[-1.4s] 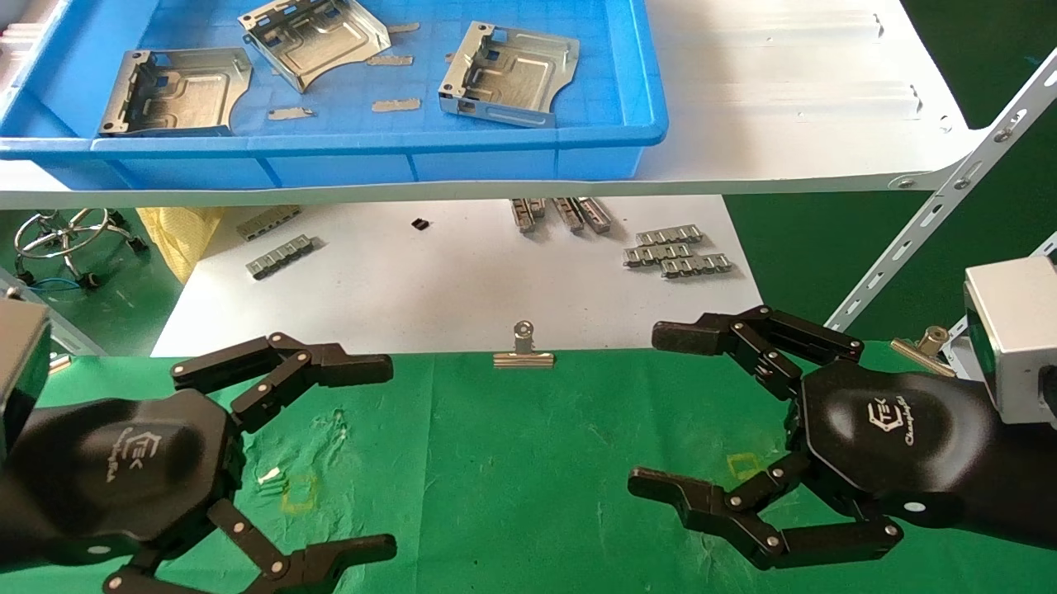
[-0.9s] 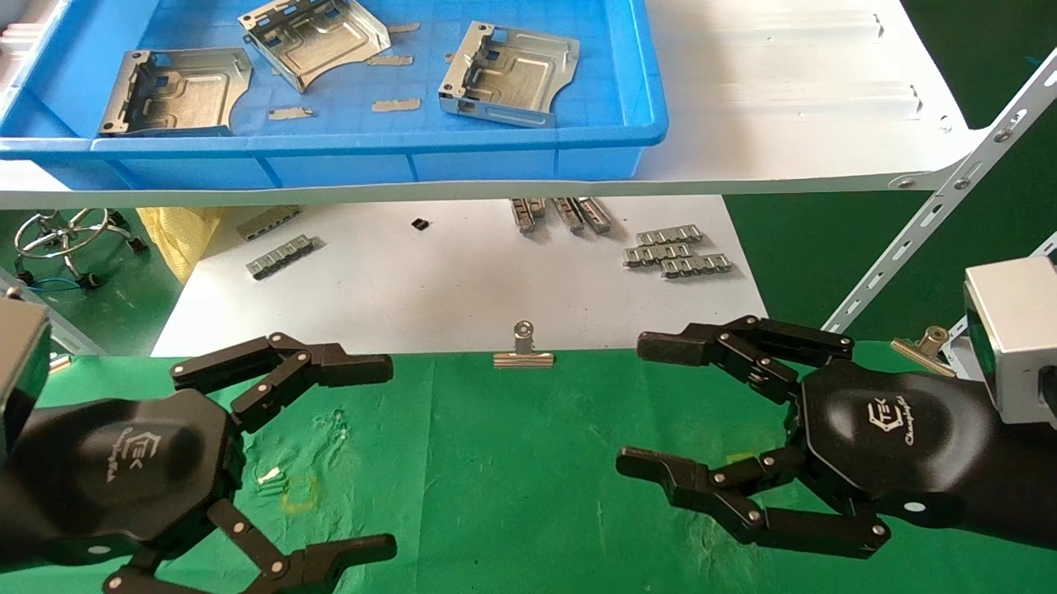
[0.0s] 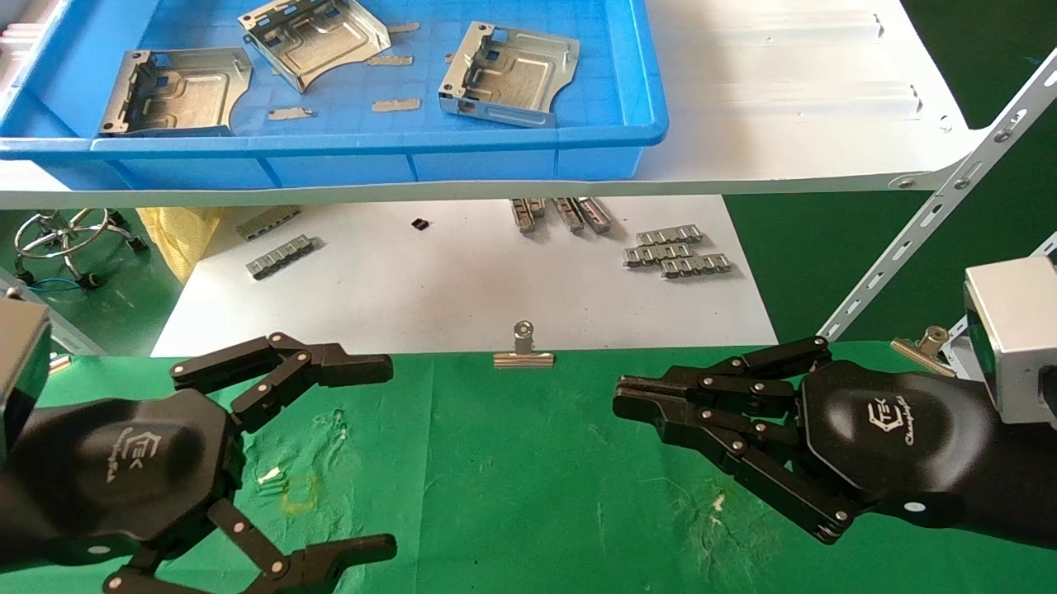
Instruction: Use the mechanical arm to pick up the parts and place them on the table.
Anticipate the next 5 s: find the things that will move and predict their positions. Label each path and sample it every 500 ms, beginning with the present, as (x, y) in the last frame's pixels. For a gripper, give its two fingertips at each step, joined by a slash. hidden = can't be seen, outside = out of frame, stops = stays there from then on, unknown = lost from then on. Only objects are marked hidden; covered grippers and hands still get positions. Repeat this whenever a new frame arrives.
stamped metal bracket: (315, 35) (315, 35) (315, 35) (315, 35) (316, 35) (321, 32) (330, 12) (345, 36) (326, 218) (308, 399) (300, 475)
robot's left gripper: (390, 516)/(385, 370) (379, 255)/(352, 150) outside (339, 12)/outside (316, 15)/outside (304, 6)/outside outside outside (359, 168)/(355, 153) (314, 371)/(313, 360) (301, 433)/(301, 423)
robot's right gripper: (616, 404)/(619, 381) (617, 396)/(618, 388) (617, 396)/(618, 388) (617, 396)/(618, 388) (616, 404)/(619, 381) (621, 434)/(629, 357) (634, 466)/(646, 336) (642, 478)/(653, 330) stops

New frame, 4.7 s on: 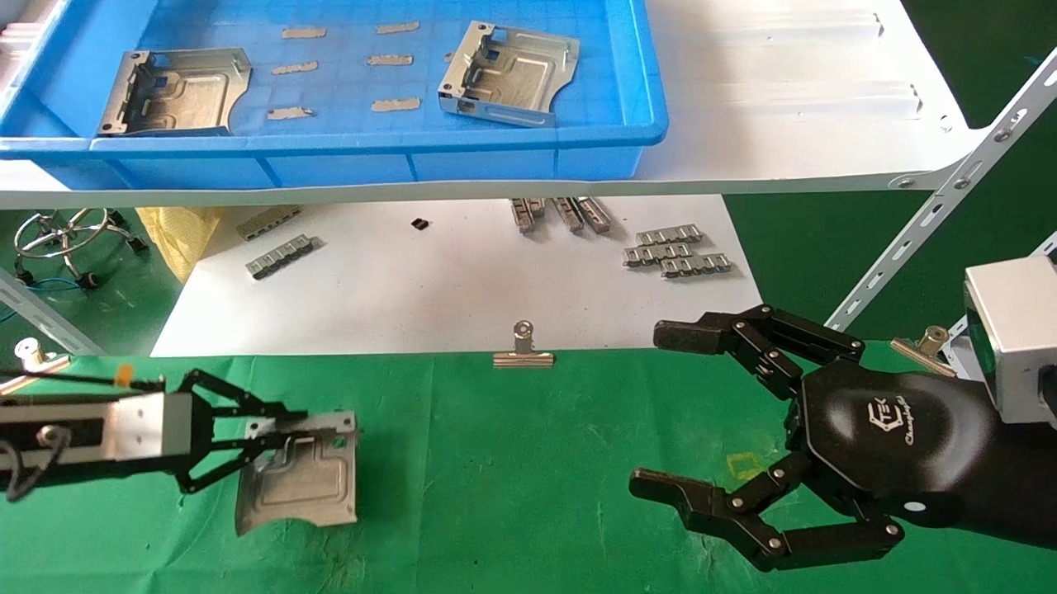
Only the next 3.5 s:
robot's left gripper: (304, 411)/(304, 401) (303, 436)/(303, 424) (310, 409)/(303, 378) (304, 420)/(284, 365) (318, 411)/(294, 340) (339, 405)/(316, 323) (361, 426)/(344, 325) (385, 499)/(378, 363)

